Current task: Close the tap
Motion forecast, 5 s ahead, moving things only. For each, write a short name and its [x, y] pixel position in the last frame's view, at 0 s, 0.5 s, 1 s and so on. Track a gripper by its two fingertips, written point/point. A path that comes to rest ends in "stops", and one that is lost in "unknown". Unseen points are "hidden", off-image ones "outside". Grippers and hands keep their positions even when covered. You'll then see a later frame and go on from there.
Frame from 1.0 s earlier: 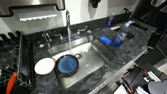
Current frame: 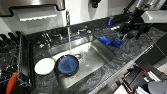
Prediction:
black two-finger robot gripper: [121, 37]/[136, 39] [114, 34]/[127, 38] [107, 31]/[118, 36] [101, 28]/[109, 35] [94, 25]/[100, 32] [90, 25]/[93, 30] [87, 23]/[90, 28] [86, 24]/[89, 30] [86, 26]/[88, 31] stops

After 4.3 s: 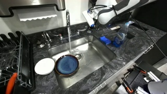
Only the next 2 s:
black two-finger robot gripper: [85, 26]/[88, 31] [85, 26]/[87, 31] [84, 25]/[87, 30] [84, 25]/[86, 30] [84, 20]/[86, 26]

